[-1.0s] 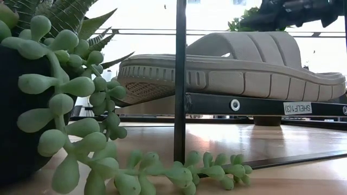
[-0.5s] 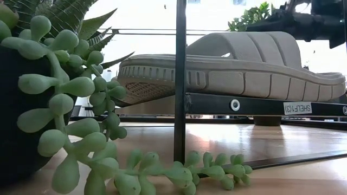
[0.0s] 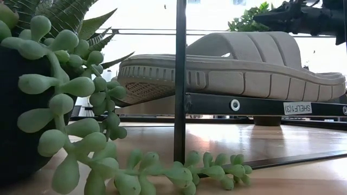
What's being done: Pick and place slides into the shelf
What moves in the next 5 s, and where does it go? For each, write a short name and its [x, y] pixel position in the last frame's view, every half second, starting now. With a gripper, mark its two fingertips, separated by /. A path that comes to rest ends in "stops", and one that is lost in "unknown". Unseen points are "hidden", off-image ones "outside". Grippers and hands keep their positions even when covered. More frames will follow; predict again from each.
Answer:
black robot gripper: [253, 19]/[254, 16] [254, 17]/[256, 15] [254, 3]/[257, 2] [257, 14]/[259, 12] [262, 23]/[264, 20] [265, 27]/[267, 24] [268, 34]/[270, 31] [272, 46]/[274, 43] [272, 49]/[274, 46] stops

